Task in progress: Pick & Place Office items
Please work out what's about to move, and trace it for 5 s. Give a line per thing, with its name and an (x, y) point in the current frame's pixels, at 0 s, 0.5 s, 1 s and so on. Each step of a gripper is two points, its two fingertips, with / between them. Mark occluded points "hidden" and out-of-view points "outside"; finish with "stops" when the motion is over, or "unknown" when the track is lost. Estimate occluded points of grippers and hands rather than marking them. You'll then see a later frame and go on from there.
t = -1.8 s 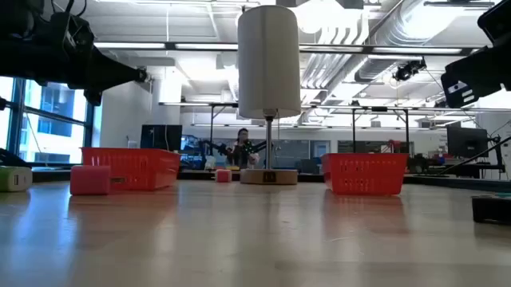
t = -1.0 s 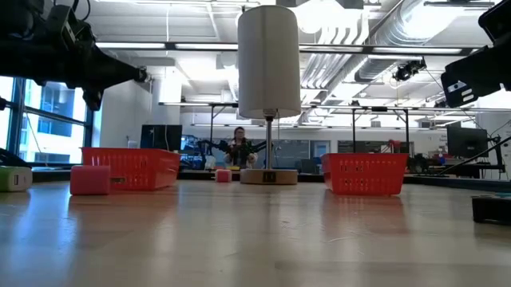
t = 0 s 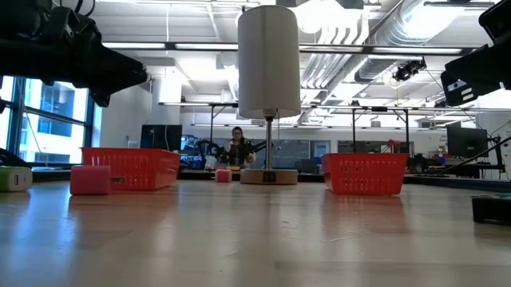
robot's left gripper: (145, 86)/(141, 76) (152, 86)/(150, 76) (157, 89)/(155, 81) (178, 94)/(180, 86) (179, 100)/(186, 84) (181, 118)/(188, 104) (184, 153)/(187, 147) (180, 167)/(180, 165) (180, 169)/(186, 168) (192, 172)/(198, 173) (191, 172)/(202, 170)
robot's right gripper: (447, 69)/(447, 69) (447, 69)/(447, 69) (447, 69)/(447, 69) (447, 65)/(447, 65) (447, 65)/(447, 65) (441, 64)/(441, 64) (439, 62)/(439, 62) (439, 62)/(439, 62) (431, 66)/(431, 66) (431, 68)/(431, 68) (431, 77)/(431, 77)

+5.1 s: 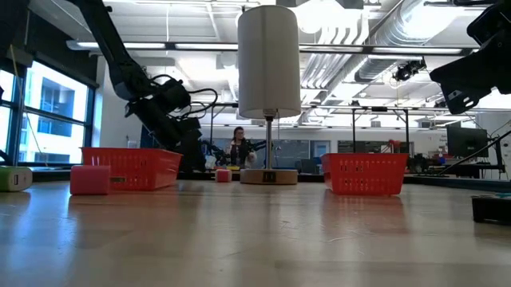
robot's left gripper: (190, 173)/(202, 170) (194, 172)/(205, 175) (208, 159)/(216, 166) (209, 157)/(216, 165) (197, 162)/(212, 164) (201, 166)/(219, 160) (205, 166)/(222, 159) (208, 162)/(226, 160) (210, 163)/(230, 161) (210, 165)/(231, 164) (213, 166)/(234, 166)

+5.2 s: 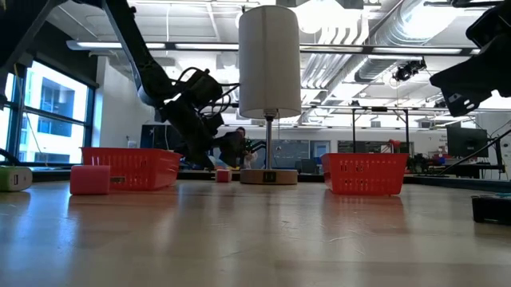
pink USB charger: (224, 175) (224, 175) (224, 175) (224, 175) (224, 175) (224, 175) (224, 175) (224, 175) (223, 175) (224, 168) (231, 138)
robot's left gripper: (212, 167)/(233, 166) (210, 169)/(231, 169) (208, 178)/(229, 178) (210, 175)/(232, 174) (210, 174)/(232, 174) (211, 175)/(231, 175) (213, 175)/(229, 175) (213, 176)/(229, 175) (215, 176)/(231, 175) (213, 169)/(229, 170) (227, 140)/(240, 142)

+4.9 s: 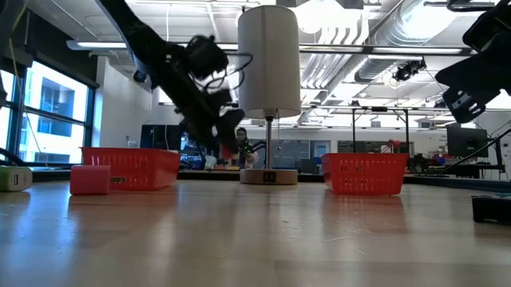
pink USB charger: (228, 149) (244, 94) (248, 49) (263, 12) (266, 31) (270, 51) (272, 62) (272, 65) stops
robot's left gripper: (221, 149)/(236, 150) (244, 93)/(252, 92) (254, 48)/(255, 46) (266, 14)/(265, 12) (266, 34)/(270, 33) (269, 50)/(271, 53) (272, 62)/(274, 67) (272, 61)/(274, 67) (272, 62)/(275, 69) (272, 61)/(274, 68) (272, 58)/(274, 67)
robot's right gripper: (437, 79)/(437, 79) (442, 65)/(441, 67) (438, 24)/(419, 62) (379, 42)/(376, 82) (320, 21)/(320, 58) (293, 33)/(294, 70) (266, 38)/(269, 74) (263, 43)/(265, 76) (264, 55)/(265, 73) stops

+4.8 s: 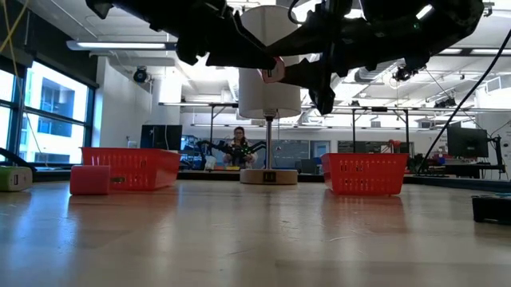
pink USB charger: (271, 69) (273, 68) (275, 61) (323, 86) (351, 128) (359, 165) (359, 178) (357, 182) stops
robot's left gripper: (273, 60)/(274, 68) (268, 54)/(271, 66) (253, 29)/(264, 13) (250, 7)/outside (248, 12)/outside (240, 29)/outside (240, 34)/(238, 8) (238, 47)/(237, 20) (227, 59)/(220, 30) (215, 70)/(207, 37) (225, 86)/(220, 58)
robot's right gripper: (265, 54)/(265, 71) (266, 56)/(266, 72) (271, 49)/(271, 64) (316, 73)/(321, 82) (347, 126)/(355, 129) (348, 165)/(356, 167) (334, 168)/(348, 170) (322, 154)/(334, 158) (317, 92)/(319, 105) (374, 61)/(364, 93) (475, 123)/(484, 146)

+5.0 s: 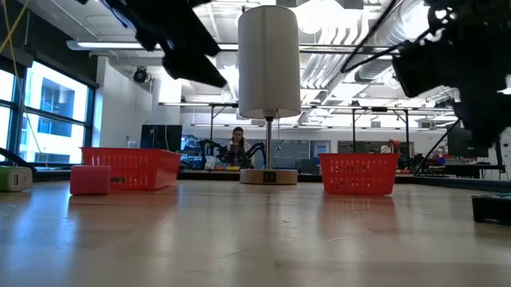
robot's left gripper: (225, 86)/(220, 58) (241, 89)/(240, 63) (240, 88)/(238, 61) (240, 88)/(238, 62) (240, 88)/(237, 62) (239, 88)/(234, 61) (237, 90)/(232, 63) (229, 99)/(222, 77) stops
robot's right gripper: (475, 123)/(484, 146) (485, 130)/(493, 145) (489, 81)/(488, 93) (487, 81)/(493, 87) (454, 91)/(461, 96) outside outside (498, 163)/outside outside (509, 200)/outside outside

